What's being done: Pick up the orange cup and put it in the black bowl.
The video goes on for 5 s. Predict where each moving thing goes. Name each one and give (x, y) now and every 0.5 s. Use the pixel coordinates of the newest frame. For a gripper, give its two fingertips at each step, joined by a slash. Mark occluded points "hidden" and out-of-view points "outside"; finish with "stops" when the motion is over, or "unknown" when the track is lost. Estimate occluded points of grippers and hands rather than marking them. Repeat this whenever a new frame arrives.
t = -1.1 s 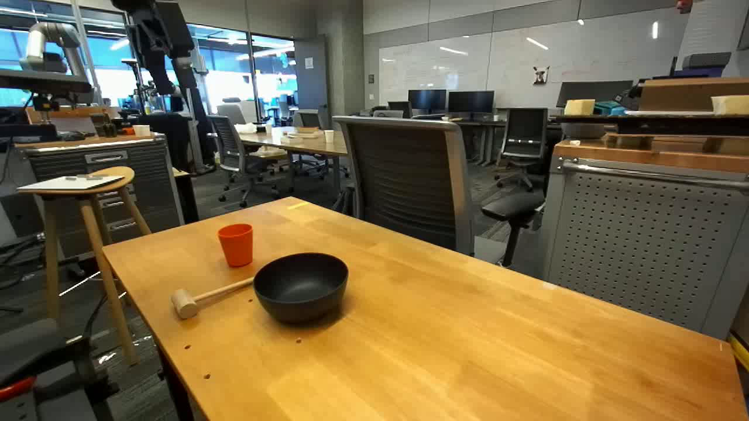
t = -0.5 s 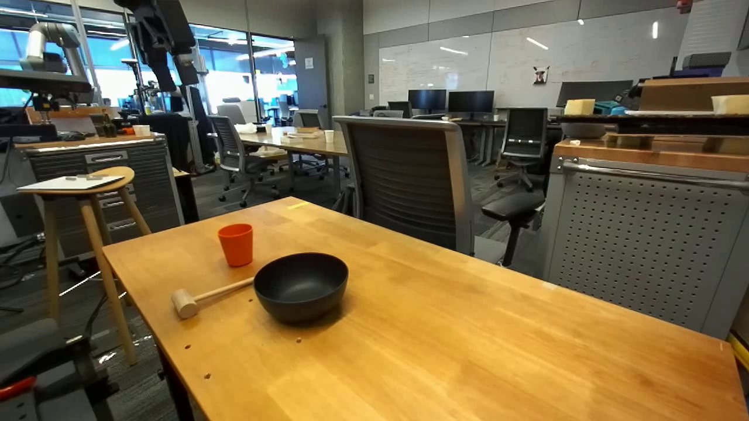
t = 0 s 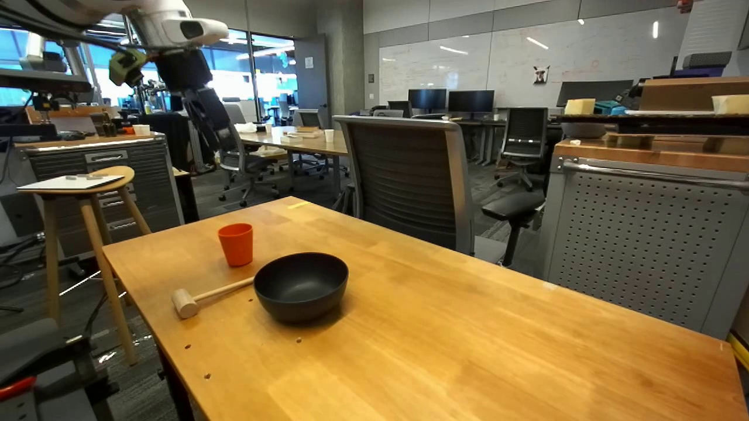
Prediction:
orange cup: (236, 244) (236, 244) (236, 244) (236, 244) (239, 245) (261, 237) (290, 220) (283, 229) (288, 262) (290, 276) (287, 280)
gripper: (231, 150)/(218, 150) (253, 204)/(242, 201) (254, 225)/(245, 219) (248, 247)/(242, 238) (246, 253)/(245, 249) (256, 247)/(256, 246) (300, 206)/(300, 206) (280, 225)/(281, 224) (283, 266)/(284, 265) (283, 287)/(284, 284) (283, 253)/(288, 240)

